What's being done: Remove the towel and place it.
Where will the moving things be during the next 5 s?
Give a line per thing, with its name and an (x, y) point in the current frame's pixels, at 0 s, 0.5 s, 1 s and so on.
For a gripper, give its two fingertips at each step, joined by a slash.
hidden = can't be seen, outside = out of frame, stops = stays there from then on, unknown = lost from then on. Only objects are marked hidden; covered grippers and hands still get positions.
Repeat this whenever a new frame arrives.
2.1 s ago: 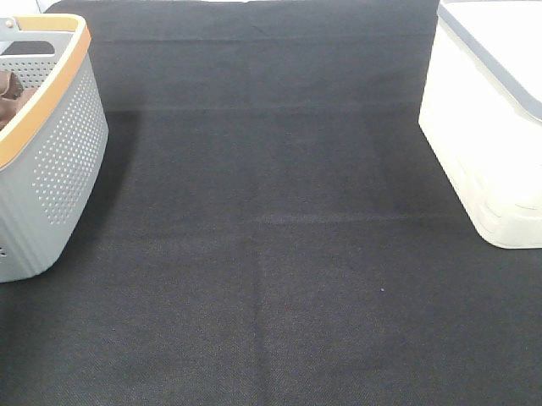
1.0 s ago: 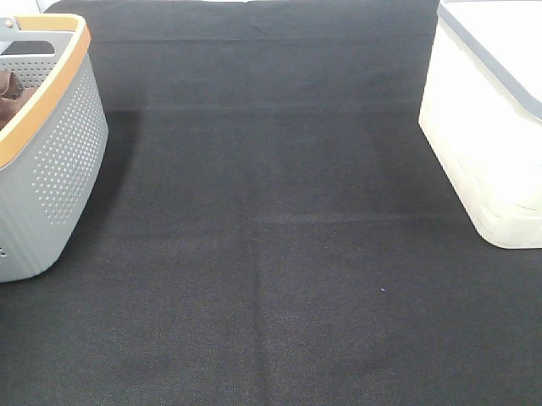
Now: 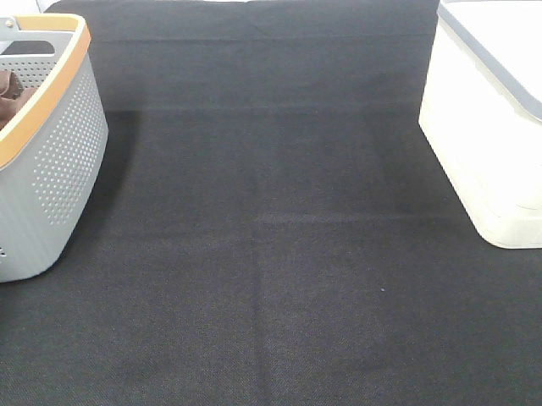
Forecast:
brown towel: (5, 110) (5, 109) (6, 103) (12, 66) (57, 34) (147, 21) (210, 24) (243, 27) (222, 30) (233, 30) (244, 30)
right gripper: outside outside outside outside outside outside outside outside (378, 100)/(435, 31) (322, 89)/(357, 34) (266, 78)/(280, 38)

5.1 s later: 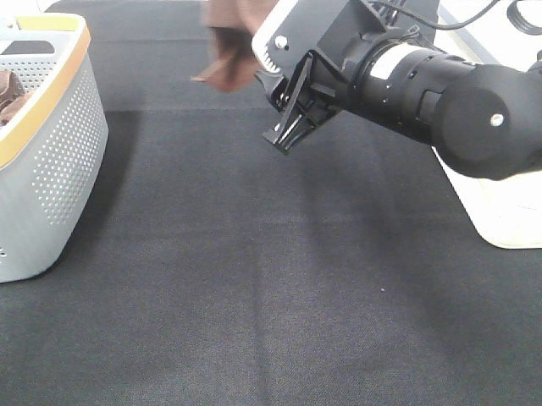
brown towel: (246, 30) (260, 34) (255, 36) (269, 37) (252, 44) (230, 60) (208, 76) (237, 93) (270, 85) (261, 43) (265, 72)
right gripper: (258, 76)/(269, 38) (271, 46)/(276, 24) (285, 42)/(282, 24) (288, 39)/(284, 24) (281, 45)/(277, 32) (256, 66)/(254, 53) (230, 86)/(231, 74) (343, 10)/(349, 7) outside outside outside

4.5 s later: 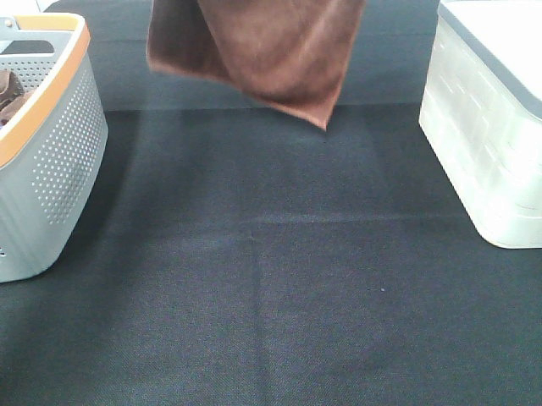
brown towel: (261, 41) (265, 70) (269, 100) (274, 138) (277, 176) (275, 200) (275, 211) stops
left gripper: outside outside (148, 90)/(157, 87) (156, 135)/(165, 135) (159, 209)/(169, 210) (148, 239)/(166, 245) (107, 190)/(173, 218) (38, 52)/(125, 83) outside outside outside
right gripper: outside outside (372, 79)/(378, 78) (377, 119)/(384, 117) (383, 190)/(390, 189) (382, 213)/(398, 208) (378, 195)/(432, 173) (407, 90)/(474, 73) outside outside outside

